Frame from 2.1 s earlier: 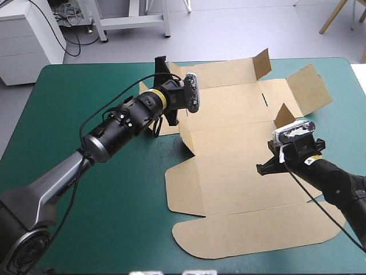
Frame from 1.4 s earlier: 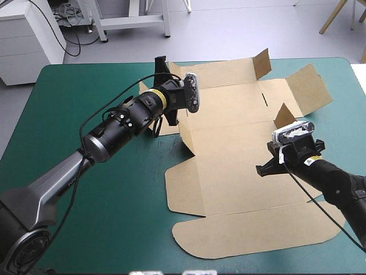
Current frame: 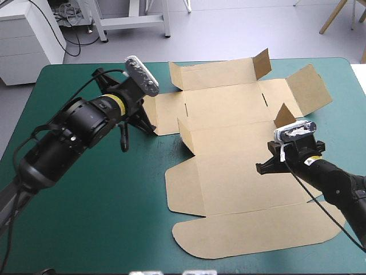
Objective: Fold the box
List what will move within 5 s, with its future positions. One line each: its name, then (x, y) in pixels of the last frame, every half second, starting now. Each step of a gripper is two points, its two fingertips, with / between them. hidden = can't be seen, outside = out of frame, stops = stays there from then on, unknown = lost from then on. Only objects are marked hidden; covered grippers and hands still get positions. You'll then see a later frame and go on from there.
brown cardboard box: (240, 155) (240, 155) (240, 155) (240, 155) (240, 155) (240, 155) (240, 155) (233, 158) (216, 166) (199, 174) (191, 178)
left gripper: (114, 89)/(153, 135) (47, 121)/(86, 125) (71, 196)/(75, 197) (74, 203)/(79, 204) (50, 194)/(55, 194) (48, 193)/(53, 194) (56, 194)/(61, 195) stops
right gripper: (269, 144)/(273, 142) (278, 146)/(283, 143) (283, 142)/(297, 139) (289, 135)/(297, 126) (286, 120)/(300, 115) (279, 125)/(295, 120) (279, 130)/(289, 125) (268, 127)/(272, 125) (235, 129)/(238, 126) (203, 131)/(204, 127) (190, 134)/(191, 124)

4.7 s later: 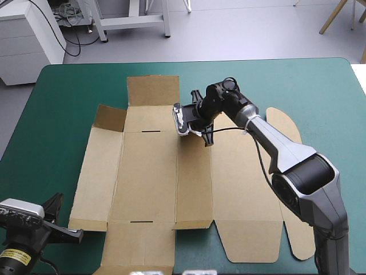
left gripper: (58, 193)/(63, 194) (57, 193)/(62, 194) (53, 192)/(63, 194) (25, 180)/(73, 189) (21, 150)/(76, 154) (33, 142)/(79, 147) (54, 165)/(65, 162) (66, 178)/(78, 172) (81, 186)/(92, 181) (89, 186)/(95, 183) (96, 173)/(101, 171)
right gripper: (192, 131)/(193, 127) (189, 135)/(190, 123) (187, 125)/(193, 102) (210, 113)/(231, 94) (262, 139)/(269, 134) (282, 159)/(287, 155) (286, 175)/(291, 172) (294, 183)/(299, 180) stops

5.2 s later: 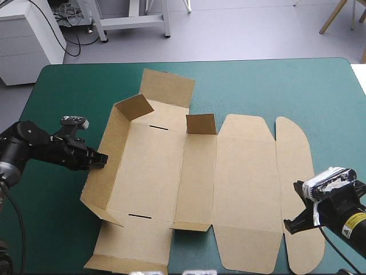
brown cardboard box: (200, 176) (199, 178) (198, 179) (198, 179) (199, 179) (199, 179) (200, 179) (198, 176) (194, 172) (190, 168) (196, 167)
left gripper: (100, 167)/(105, 164) (103, 161)/(116, 150) (87, 148)/(98, 136) (67, 147)/(76, 136) (94, 166)/(107, 156) (105, 172)/(121, 164) (112, 168)/(120, 164) (124, 153)/(129, 151) (140, 130)/(145, 128) (157, 107)/(161, 105) (176, 101)/(178, 98)

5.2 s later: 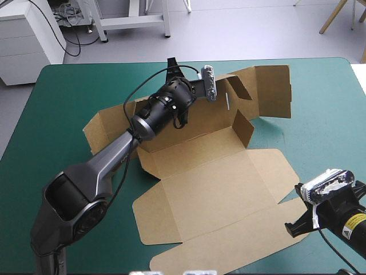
brown cardboard box: (200, 167) (201, 172) (198, 179) (195, 182) (195, 182) (195, 182) (195, 182) (195, 183) (195, 183) (188, 182) (186, 183)
left gripper: (182, 100)/(185, 96) (184, 104)/(185, 99) (178, 112)/(179, 106) (174, 117)/(174, 111) (174, 117)/(174, 112) (174, 117)/(174, 112) (174, 117)/(174, 112) (173, 117)/(174, 112) (173, 117)/(173, 112) (170, 117)/(171, 111) (169, 117)/(169, 111)
right gripper: (295, 187)/(299, 183) (303, 184)/(308, 181) (313, 179)/(318, 176) (301, 162)/(316, 157) (278, 131)/(298, 124) (265, 98)/(275, 92) (258, 92)/(266, 91) (257, 107)/(265, 107) (265, 110)/(273, 111) (263, 109)/(271, 110) (266, 122)/(274, 124)

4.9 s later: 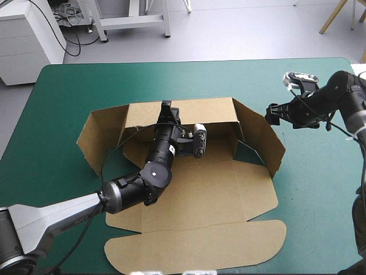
brown cardboard box: (186, 183) (185, 183) (184, 183) (183, 183) (181, 183) (175, 186) (179, 186) (200, 184) (206, 183) (205, 183) (202, 183)
left gripper: (169, 117)/(169, 111) (168, 117)/(169, 111) (168, 117)/(168, 111) (167, 116)/(168, 111) (168, 117)/(169, 110) (175, 121)/(177, 108) (179, 128)/(180, 110) (178, 138)/(178, 120) (151, 109)/(149, 95) (90, 96)/(95, 86) (53, 109)/(57, 105)
right gripper: (266, 121)/(273, 123) (267, 122)/(275, 125) (248, 130)/(256, 136) (229, 138)/(236, 148) (213, 144)/(220, 156) (210, 142)/(220, 150) (218, 139)/(228, 144) (242, 136)/(247, 135) (247, 134)/(251, 133) (246, 133)/(251, 132) (247, 130)/(252, 128)

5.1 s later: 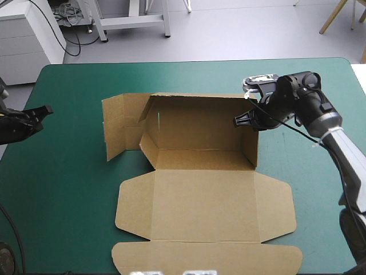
brown cardboard box: (202, 183) (207, 175) (204, 175) (204, 176) (204, 176) (204, 176) (205, 175) (208, 171) (199, 155) (184, 145) (179, 142)
left gripper: (49, 112)/(52, 109) (51, 113)/(54, 110) (49, 110)/(52, 108) (49, 110)/(52, 108) (49, 109)/(52, 107) (48, 109)/(51, 107) (48, 109)/(51, 107) (47, 112)/(51, 110) (50, 115)/(53, 112) (52, 117)/(56, 114) (59, 121)/(63, 117)
right gripper: (247, 129)/(252, 128) (241, 116)/(246, 115) (237, 112)/(244, 112) (235, 99)/(245, 98) (251, 108)/(261, 107) (235, 125)/(244, 122) (236, 128)/(250, 125) (241, 116)/(246, 114) (243, 96)/(249, 95) (243, 85)/(249, 83) (241, 82)/(247, 80)

